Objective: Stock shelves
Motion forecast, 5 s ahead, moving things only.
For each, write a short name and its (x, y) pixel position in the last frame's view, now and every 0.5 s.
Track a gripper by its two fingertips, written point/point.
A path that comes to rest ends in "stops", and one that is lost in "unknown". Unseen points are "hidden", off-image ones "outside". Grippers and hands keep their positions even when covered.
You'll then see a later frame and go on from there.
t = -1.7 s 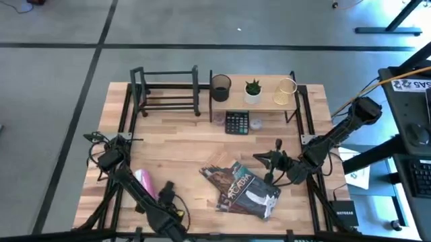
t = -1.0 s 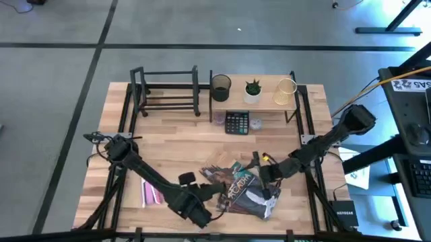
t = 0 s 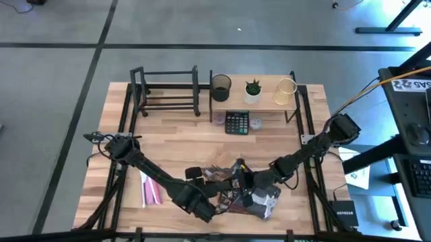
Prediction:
black stapler: (220, 185) (237, 165) (256, 151) (277, 139) (272, 130) (270, 126) stops
left gripper: (217, 181)/(220, 190) (204, 173)/(208, 182) (199, 173)/(205, 183) (197, 175)/(203, 186) (196, 173)/(204, 187) (197, 172)/(205, 189) (197, 172)/(205, 189) (197, 173)/(205, 190) (199, 174)/(206, 190) stops
right gripper: (226, 178)/(228, 188) (244, 163)/(243, 171) (263, 151)/(259, 157) (282, 141)/(275, 145) (278, 135)/(271, 138) (276, 132)/(268, 134) (275, 135)/(268, 137) (276, 136)/(269, 138) (276, 135)/(267, 137) stops

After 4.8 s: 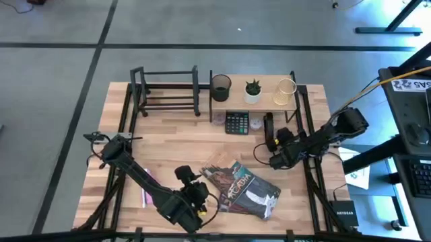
right gripper: (277, 134)/(265, 136) (275, 133)/(264, 134) (274, 132)/(263, 133) (273, 129)/(262, 131) (272, 125)/(262, 127) (274, 126)/(262, 130) (276, 135)/(265, 144) (273, 145)/(263, 151) (266, 145)/(259, 148) (261, 142)/(258, 143) (262, 142)/(259, 143)

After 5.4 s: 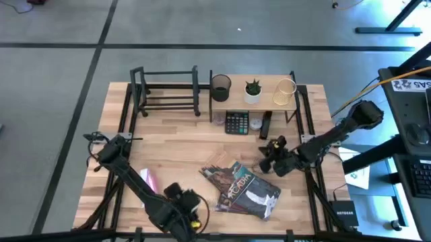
pink stapler: (149, 186) (152, 184) (155, 182) (158, 180) (158, 180) (159, 180) (160, 179) (160, 179) (160, 167) stops
left gripper: (188, 191)/(199, 201) (180, 189)/(190, 197) (173, 187)/(182, 192) (166, 185)/(174, 188) (164, 182)/(170, 187) (163, 179)/(167, 187) (162, 177)/(163, 187) (164, 175)/(166, 184) (160, 162)/(169, 167) (154, 169)/(163, 173) (152, 169)/(162, 174)
right gripper: (261, 147)/(258, 148) (257, 155)/(255, 157) (252, 164)/(251, 166) (248, 172)/(248, 175) (241, 180)/(242, 183) (235, 188)/(235, 192) (228, 196)/(229, 200) (226, 194)/(226, 198) (224, 190)/(225, 194) (224, 188)/(225, 192) (223, 186)/(224, 190)

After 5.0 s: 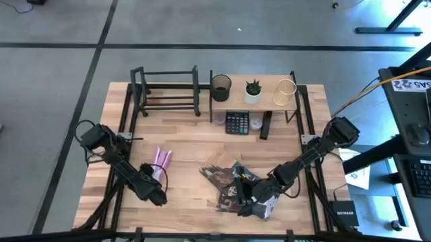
pink stapler: (160, 165) (166, 161) (166, 161) (167, 161) (171, 159) (175, 157) (174, 153) (201, 158) (227, 163) (253, 160) (251, 162)
left gripper: (152, 169)/(162, 174) (165, 171)/(174, 167) (163, 167)/(172, 163) (161, 164)/(170, 159) (163, 165)/(172, 160) (166, 166)/(175, 163) (156, 169)/(165, 176) (160, 173)/(165, 178) (163, 177)/(164, 180) (184, 181)/(185, 184) (193, 183)/(194, 186)
right gripper: (223, 186)/(224, 190) (222, 186)/(222, 190) (201, 175)/(199, 184) (180, 164)/(176, 177) (180, 159)/(175, 172) (185, 157)/(179, 166) (185, 153)/(181, 162) (214, 162)/(210, 170) (244, 170)/(239, 177) (265, 172)/(260, 177) (263, 176)/(258, 181)

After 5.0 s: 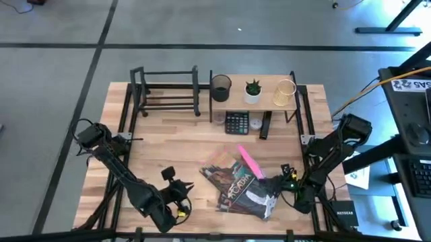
pink stapler: (251, 162) (255, 168) (258, 168) (267, 163) (271, 161) (262, 165) (246, 169) stops
Acadia book: (228, 179) (228, 179) (229, 180) (230, 181) (230, 181) (226, 183) (213, 190) stops
dark book with light blue band: (255, 194) (255, 198) (269, 195) (282, 191) (284, 189) (279, 188) (269, 188) stops
reddish book: (242, 197) (242, 197) (242, 197) (242, 197) (242, 197) (242, 198) (238, 207) stops
left gripper: (193, 183)/(194, 186) (196, 189)/(197, 192) (206, 174)/(207, 178) (210, 168)/(211, 172) (209, 166)/(210, 170) (201, 171)/(202, 175) (194, 169)/(196, 172) (210, 173)/(212, 178) (229, 177)/(230, 185) (234, 170)/(237, 183) (236, 172)/(241, 184)
right gripper: (263, 176)/(258, 181) (265, 185)/(260, 191) (273, 178)/(268, 186) (278, 170)/(273, 178) (276, 168)/(271, 176) (264, 165)/(261, 175) (253, 163)/(250, 174) (252, 165)/(249, 175) (256, 168)/(251, 178) (264, 171)/(258, 183) (265, 172)/(259, 184)

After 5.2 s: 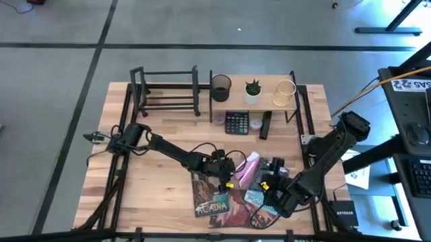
pink stapler: (247, 170) (246, 177) (231, 175) (230, 178) (230, 180) (236, 175) (260, 164) (277, 149) (284, 133) (282, 125) (280, 122)
dark book with light blue band: (267, 188) (275, 194) stops
left gripper: (238, 173)/(244, 183) (229, 173)/(230, 184) (211, 168)/(210, 175) (210, 169)/(209, 177) (210, 170)/(209, 178) (204, 170)/(197, 175) (201, 168)/(190, 171) (199, 170)/(188, 172) (196, 175)/(185, 177) (193, 179)/(182, 181) (193, 181)/(183, 183)
right gripper: (265, 172)/(259, 184) (265, 169)/(260, 184) (263, 167)/(260, 184) (250, 170)/(249, 187) (244, 172)/(246, 188) (249, 171)/(250, 184) (273, 165)/(269, 175) (287, 153)/(280, 160) (289, 139)/(281, 143) (286, 131)/(278, 133) (284, 125)/(275, 126)

